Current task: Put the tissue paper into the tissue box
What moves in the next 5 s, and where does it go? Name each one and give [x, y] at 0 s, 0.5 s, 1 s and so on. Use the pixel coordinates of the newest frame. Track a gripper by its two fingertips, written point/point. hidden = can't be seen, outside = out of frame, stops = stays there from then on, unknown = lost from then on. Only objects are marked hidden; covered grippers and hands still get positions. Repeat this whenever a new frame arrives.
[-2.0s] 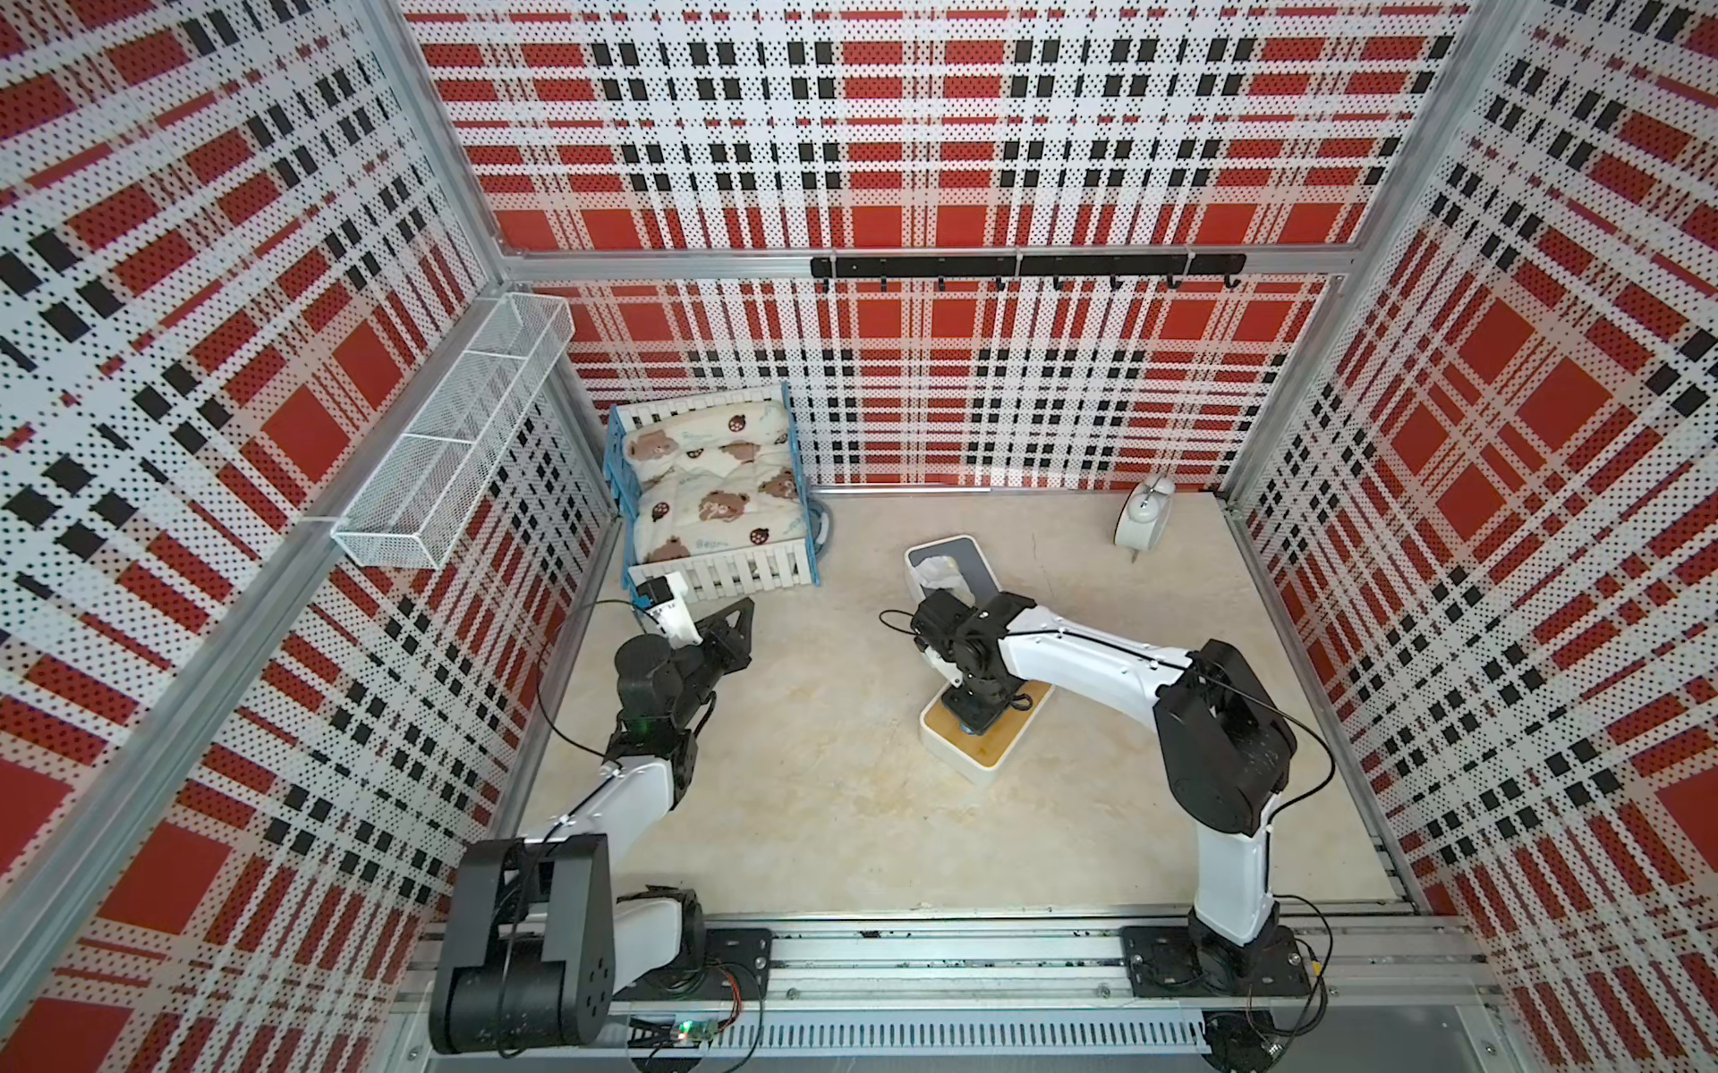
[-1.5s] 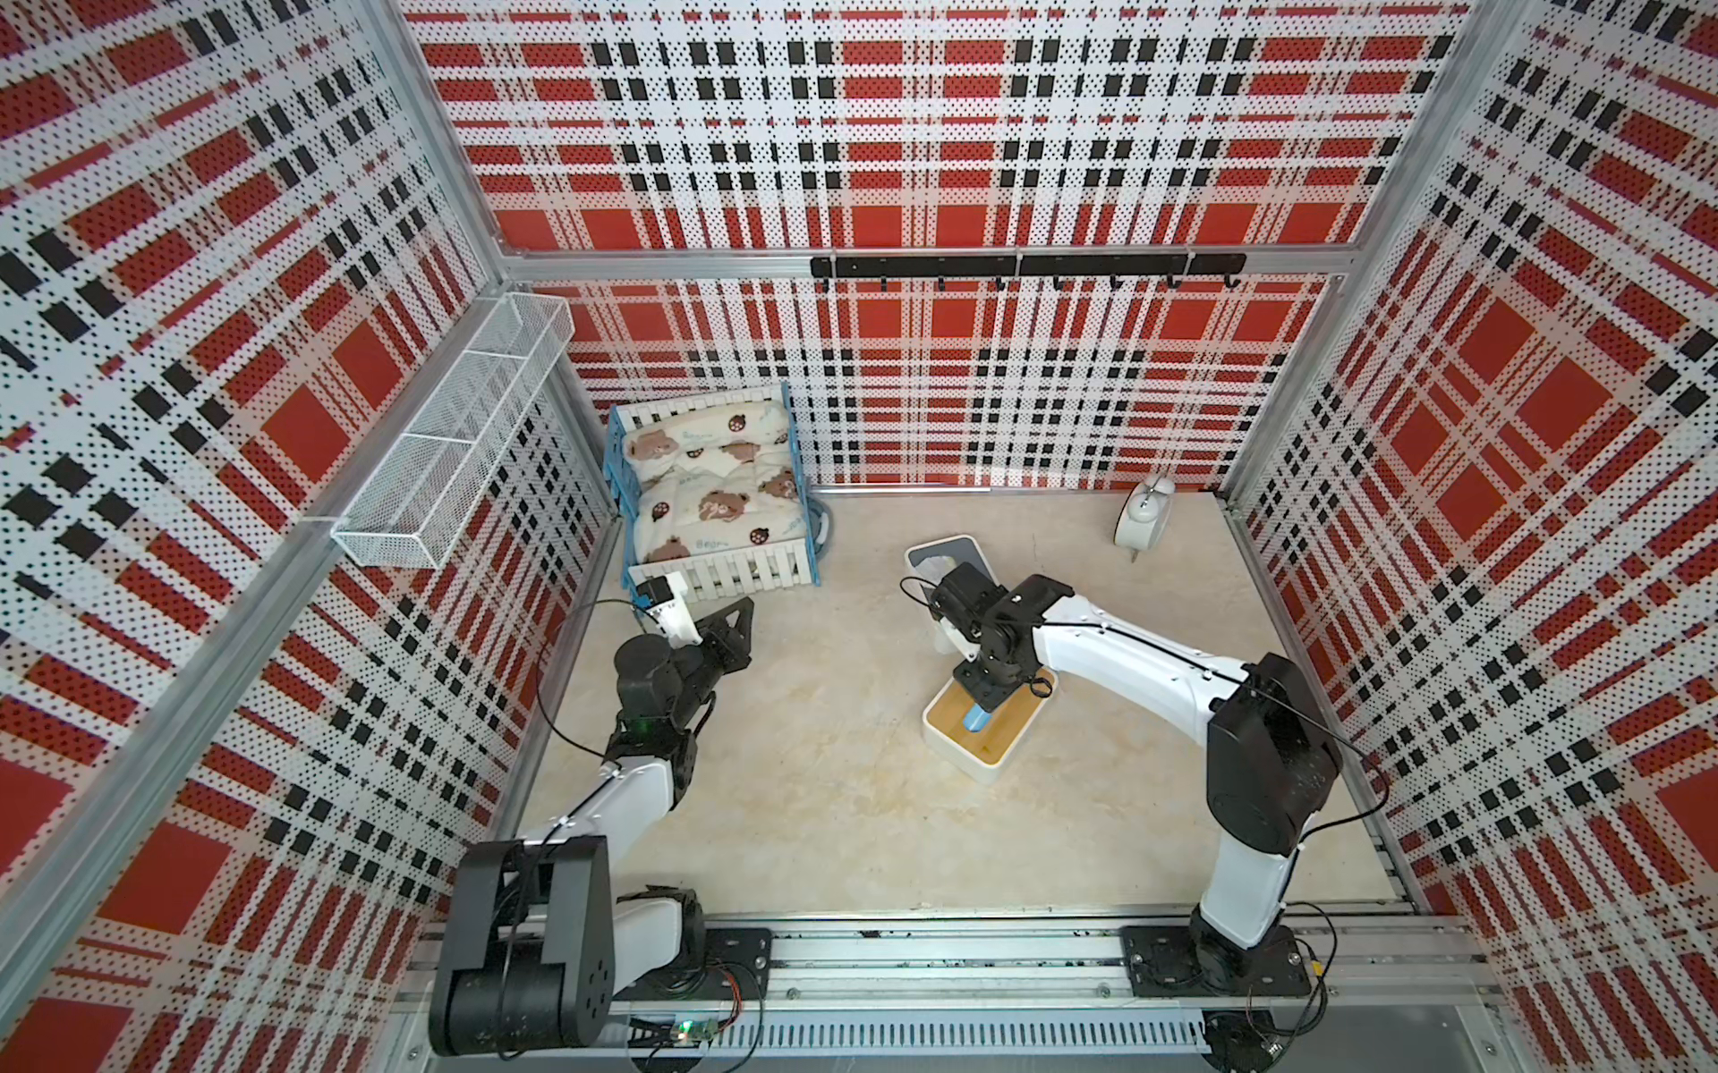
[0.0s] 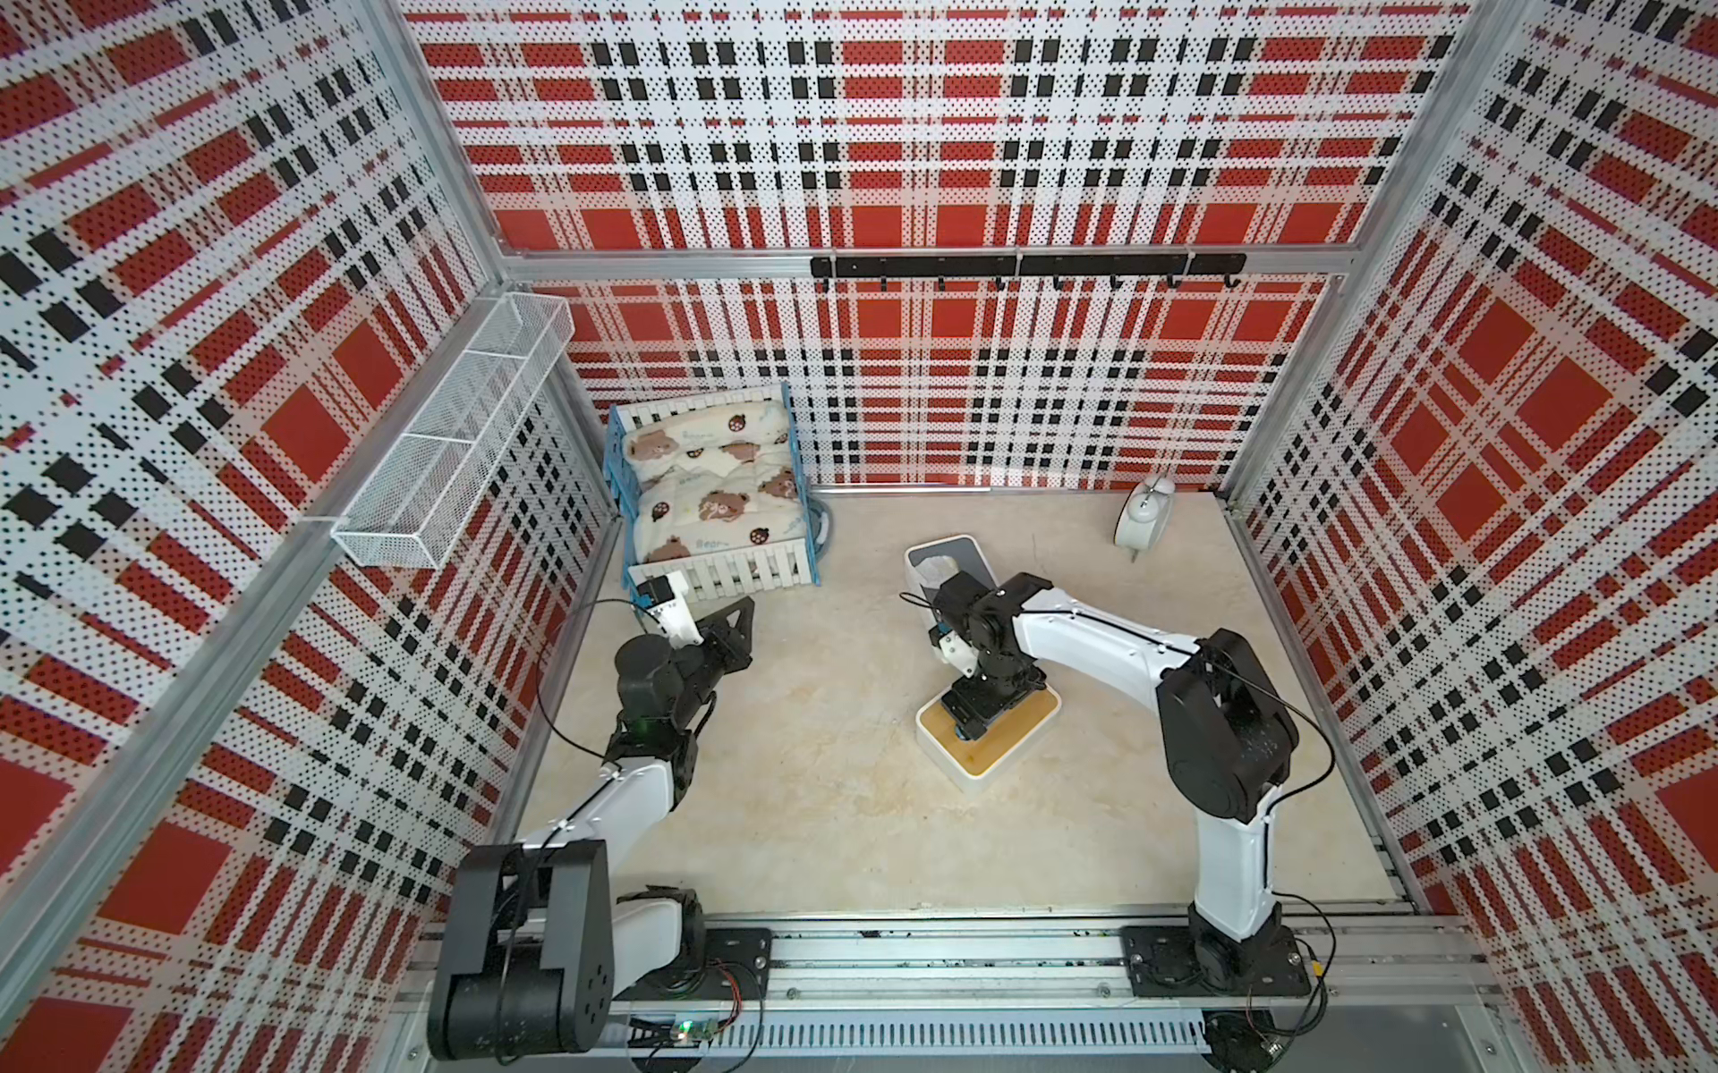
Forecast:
white tissue box with wooden lid: [988, 724] [988, 724] [988, 724] [999, 716] [1001, 714] [1006, 718] [1009, 722] [1009, 722] [1012, 719] [1039, 700] [1034, 687]
blue tissue paper: [980, 719] [980, 719] [980, 719] [993, 710] [996, 708] [1000, 713] [1004, 716] [1004, 716] hidden [1041, 689] [1041, 673]
robot's right gripper: [967, 735]/[1011, 700] [977, 730]/[1006, 708] [984, 722]/[985, 721] [1003, 692]/[1004, 691] [991, 685]/[1022, 668] [978, 715]/[1020, 690] [986, 734]/[1032, 707] [989, 733]/[1016, 717] [998, 726]/[999, 726] [1026, 695]/[1028, 694] [1029, 668]/[1030, 667]

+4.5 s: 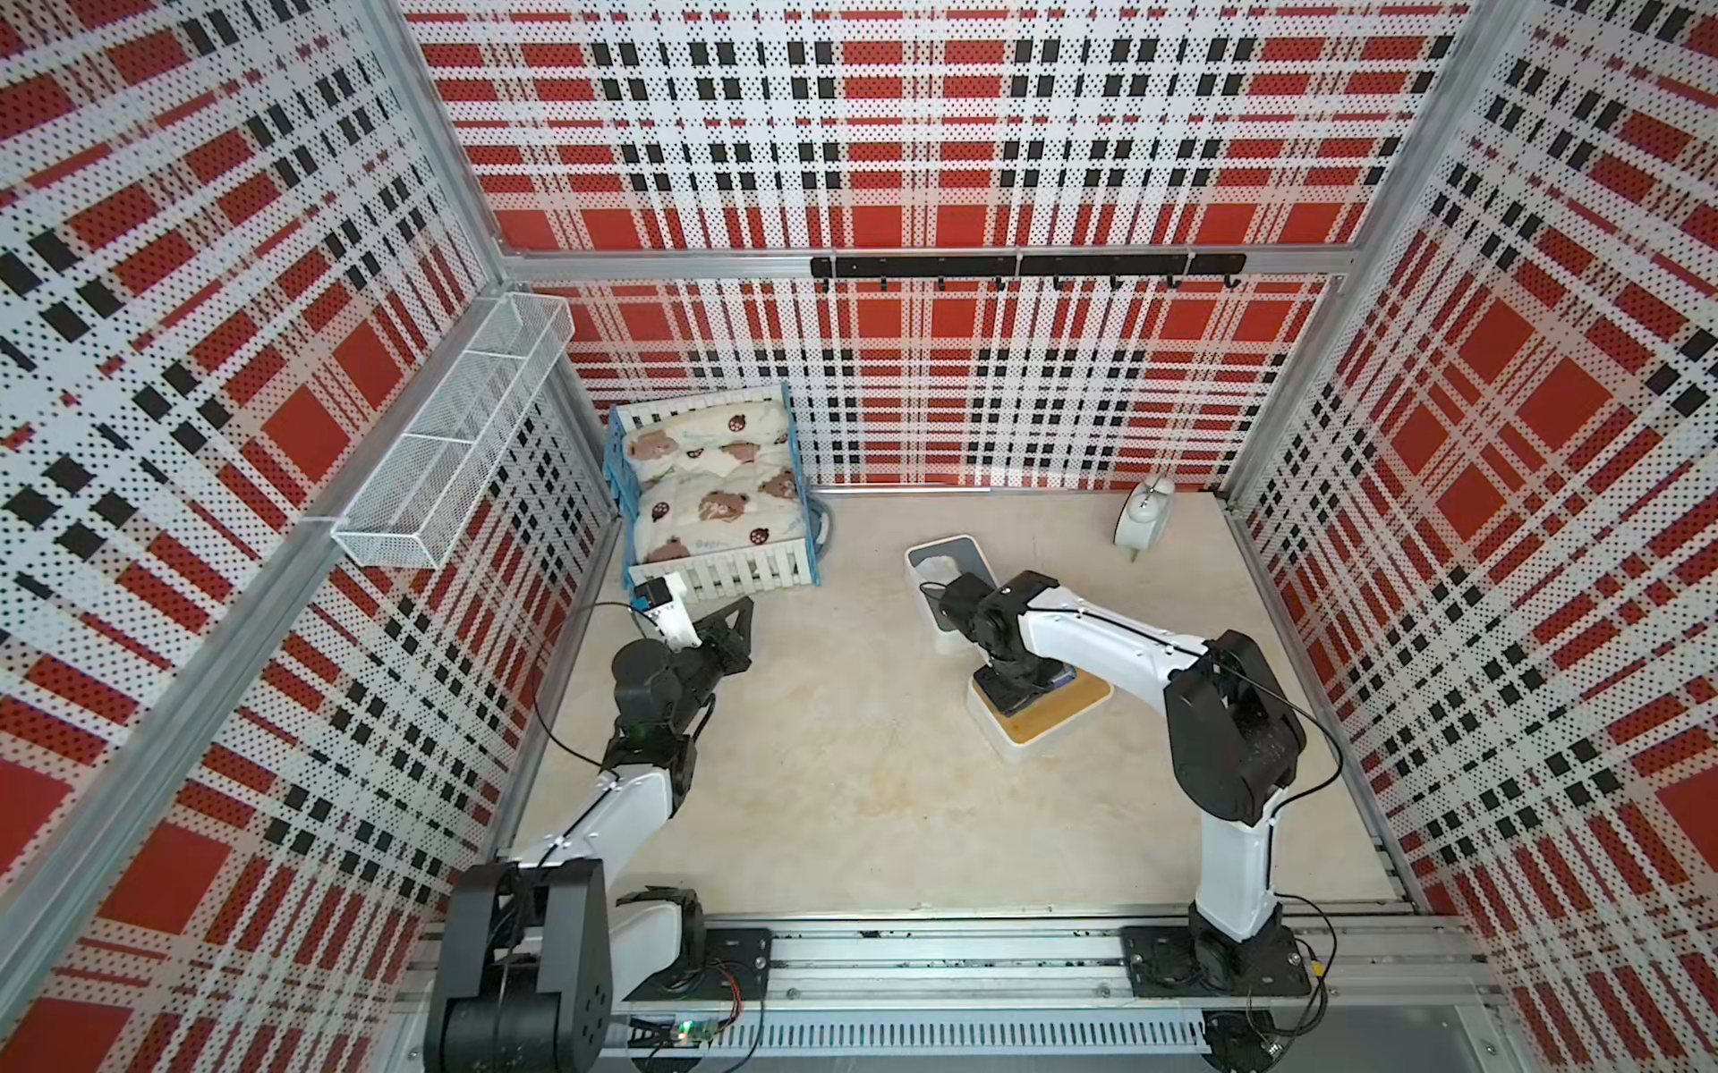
white tissue box with wooden lid: [1039, 700] [1034, 687] [1001, 692] [983, 705] [979, 709] [977, 712] [978, 714] [980, 709] [980, 705] [957, 699] [927, 702]
blue tissue paper: [1041, 689] [1041, 673] [1015, 676] hidden hidden [976, 709] [975, 712] [979, 706] [980, 701] [957, 694] [927, 697]
robot's left gripper: [745, 603]/[750, 601] [745, 604]/[749, 602] [744, 604]/[749, 602] [743, 602]/[747, 601] [742, 601]/[746, 600] [758, 610]/[762, 609] [760, 611]/[764, 609] [787, 598]/[791, 597] [907, 585]/[918, 587] [885, 617]/[895, 619] [872, 626]/[882, 627]
robot's right gripper: [1026, 695]/[1028, 694] [1029, 668]/[1030, 667] [996, 673]/[997, 672] [988, 684]/[989, 683] [971, 682]/[982, 669] [970, 694]/[994, 675] [973, 725]/[1000, 700] [974, 706]/[1002, 683] [1039, 666]/[1067, 663] [1019, 678]/[1033, 677] [928, 656]/[941, 652]

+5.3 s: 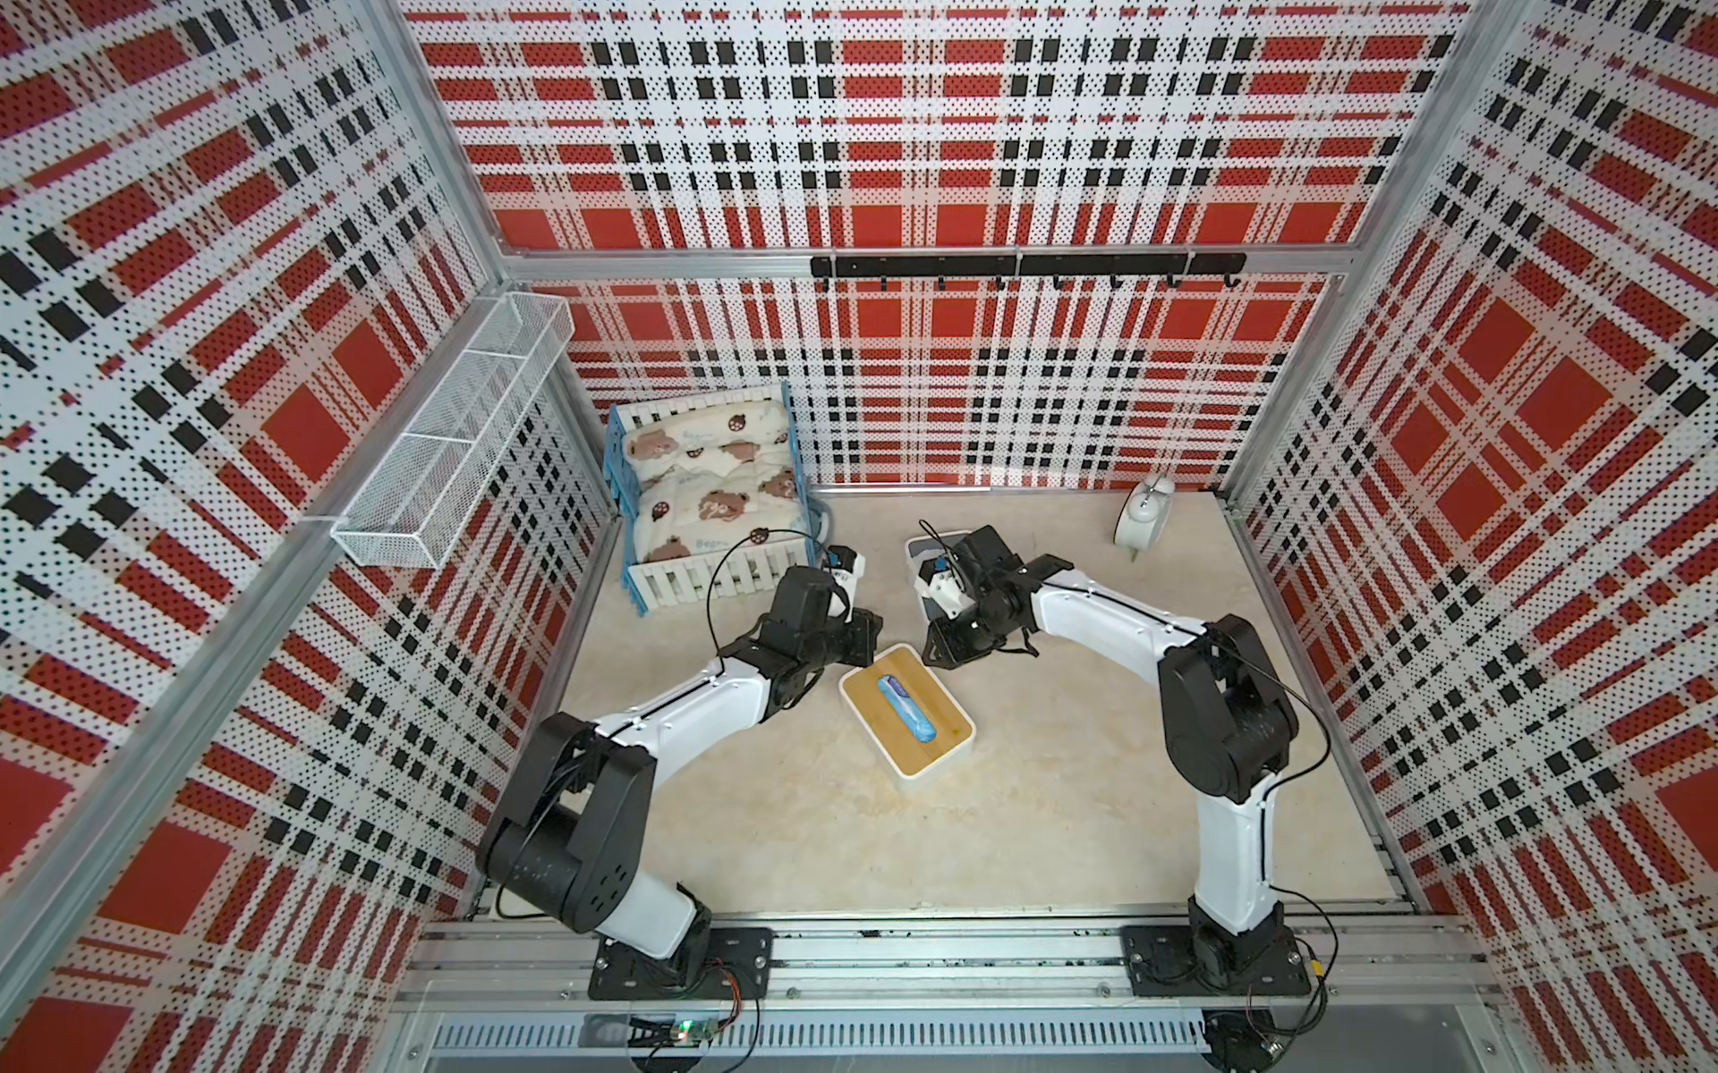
robot's left gripper: [873, 623]/[883, 624] [879, 607]/[888, 608] [829, 629]/[836, 628] stops
robot's right gripper: [926, 660]/[939, 655] [968, 676]/[979, 671] [899, 698]/[902, 695] [901, 697]/[908, 691] [900, 708]/[910, 699] [896, 706]/[905, 697] [898, 709]/[907, 700] [899, 711]/[905, 705] [901, 703]/[902, 703] [898, 674]/[899, 673] [896, 689]/[906, 679]

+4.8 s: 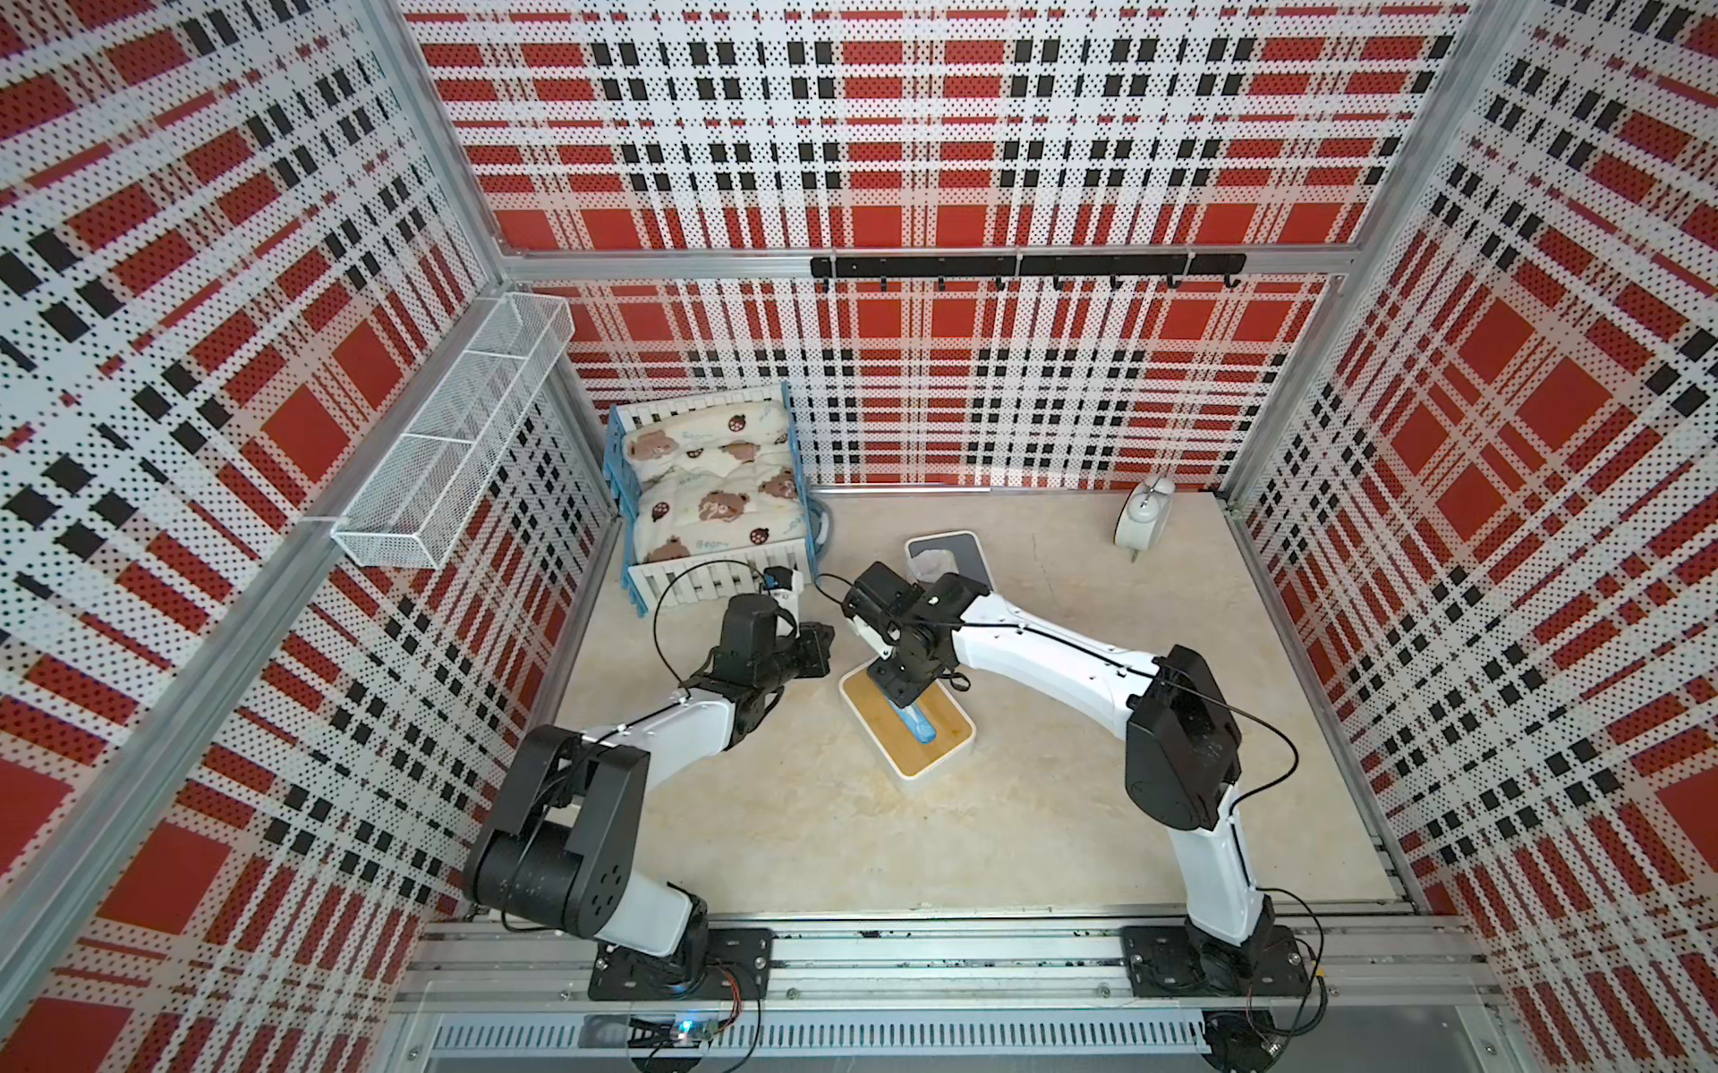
robot's left gripper: [826, 632]/[832, 632] [824, 633]/[830, 632] [816, 630]/[822, 629] [815, 628]/[821, 627] [814, 631]/[820, 630] [813, 632]/[819, 631] [813, 630]/[819, 629] [812, 631]/[818, 630] [785, 622]/[794, 620] [714, 618]/[736, 611] [703, 653]/[730, 642]
robot's right gripper: [897, 684]/[906, 676] [896, 694]/[907, 683] [896, 709]/[908, 698] [896, 708]/[908, 696] [901, 713]/[907, 707] [904, 708]/[906, 707] [900, 683]/[902, 682] [896, 680]/[918, 659] [982, 633]/[1025, 614] [1083, 594]/[1134, 592] [1105, 612]/[1158, 611]

